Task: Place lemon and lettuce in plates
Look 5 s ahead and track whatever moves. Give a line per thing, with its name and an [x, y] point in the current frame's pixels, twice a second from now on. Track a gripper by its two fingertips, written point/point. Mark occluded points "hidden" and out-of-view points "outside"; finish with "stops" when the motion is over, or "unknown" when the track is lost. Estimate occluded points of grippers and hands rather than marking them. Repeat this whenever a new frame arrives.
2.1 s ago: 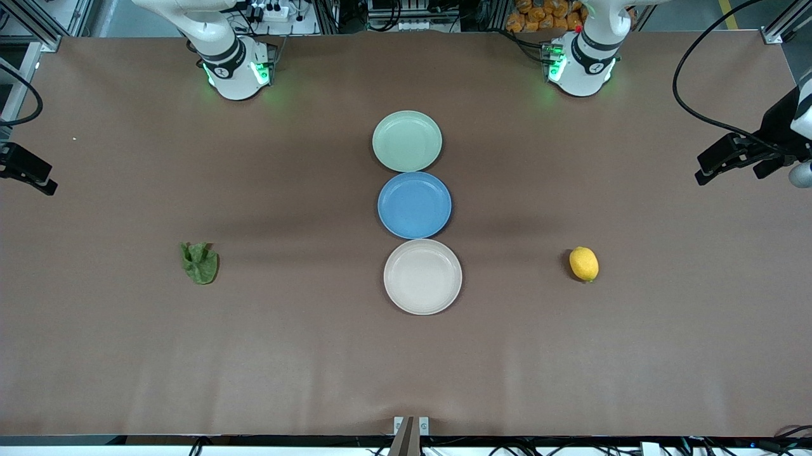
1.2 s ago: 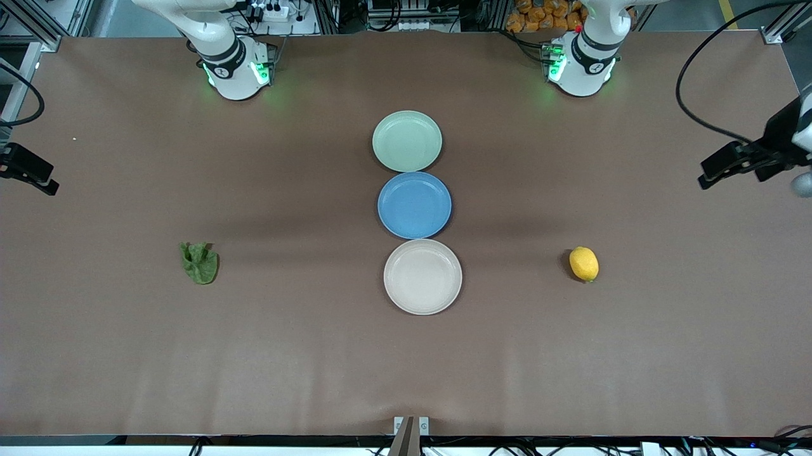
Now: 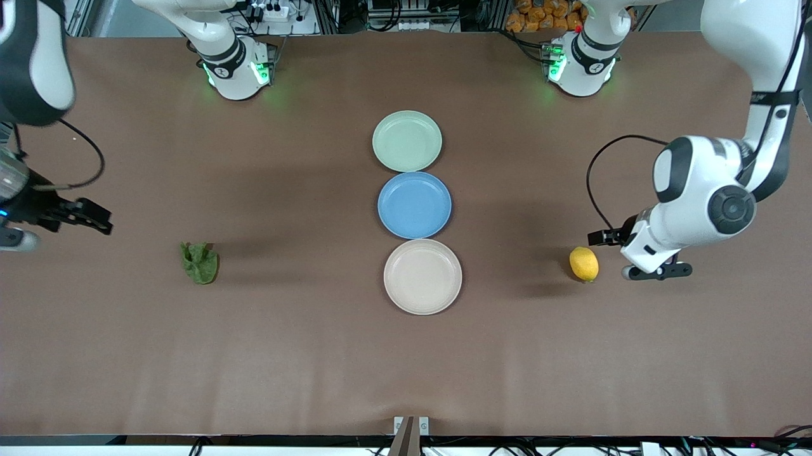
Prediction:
yellow lemon: [584, 263] [584, 263] [584, 263] [586, 268] [549, 277] [497, 267] [468, 266] [441, 266] [433, 270] stops
green lettuce leaf: [199, 262] [199, 262] [199, 262] [200, 263] [200, 263] [198, 265] [191, 263] [183, 261] [211, 250] [250, 235] [317, 202]
robot's left gripper: [593, 242]/[629, 239] [582, 255]/[615, 252] [572, 265]/[603, 262] [573, 271]/[594, 269] [533, 284]/[557, 281] [482, 275]/[506, 270] [442, 266]/[464, 259] [423, 270]/[443, 263] [423, 276]/[442, 268] [413, 283]/[442, 272] [447, 283]/[481, 271]
robot's right gripper: [57, 227]/[106, 229] [118, 249]/[157, 251] [152, 260]/[186, 262] [182, 267]/[214, 267] [185, 263]/[216, 264] [190, 266]/[208, 266] [196, 267]/[199, 267] [186, 262]/[189, 262] [196, 254]/[199, 254] [256, 229]/[259, 230] [320, 198]/[323, 199]

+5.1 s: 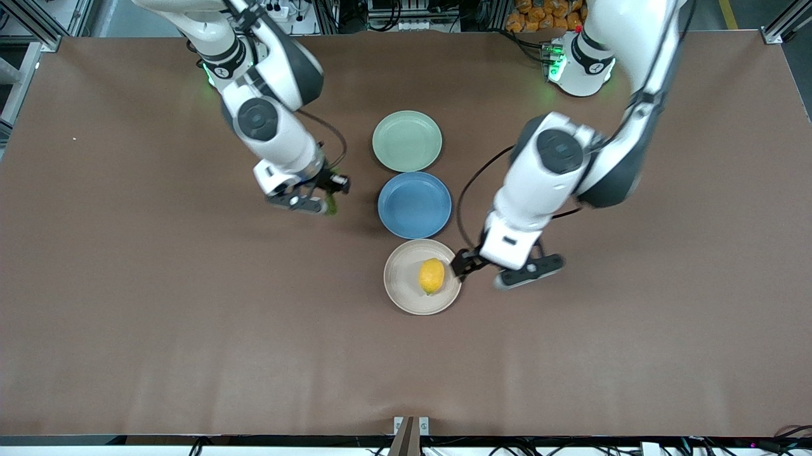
green lettuce leaf: [330, 195] [369, 155] [391, 132] [397, 137] [403, 145] [405, 148] [393, 146] stops
robot's left gripper: [461, 277]/[498, 266] [566, 244]/[612, 238] [644, 213]/[693, 207] [670, 199]/[720, 191] [666, 194]/[715, 185] [680, 194]/[729, 184] [685, 194]/[734, 183] [685, 194]/[734, 183] [681, 190]/[730, 179] [675, 189]/[725, 179] [670, 188]/[720, 180]
robot's right gripper: [331, 190]/[334, 190] [373, 146]/[376, 146] [384, 124]/[387, 123] [386, 133]/[389, 133] [397, 144]/[400, 143] [392, 144]/[406, 143] [383, 143]/[414, 141] [366, 139]/[400, 136] [324, 165]/[361, 163] [252, 198]/[294, 196] [185, 223]/[228, 220]

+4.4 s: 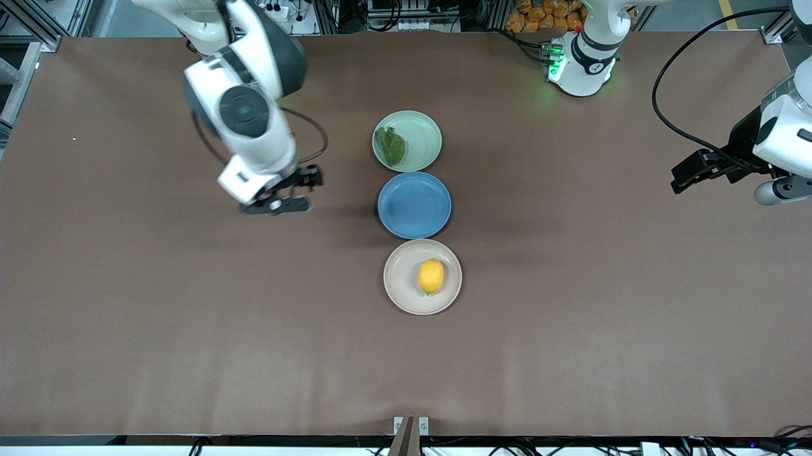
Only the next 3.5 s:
robot's right gripper: [266, 191]/[307, 188] [197, 220]/[239, 217] [121, 219]/[167, 218] [51, 184]/[104, 189] [2, 167]/[59, 175] outside/[55, 170] outside/[51, 177] outside/[54, 181]

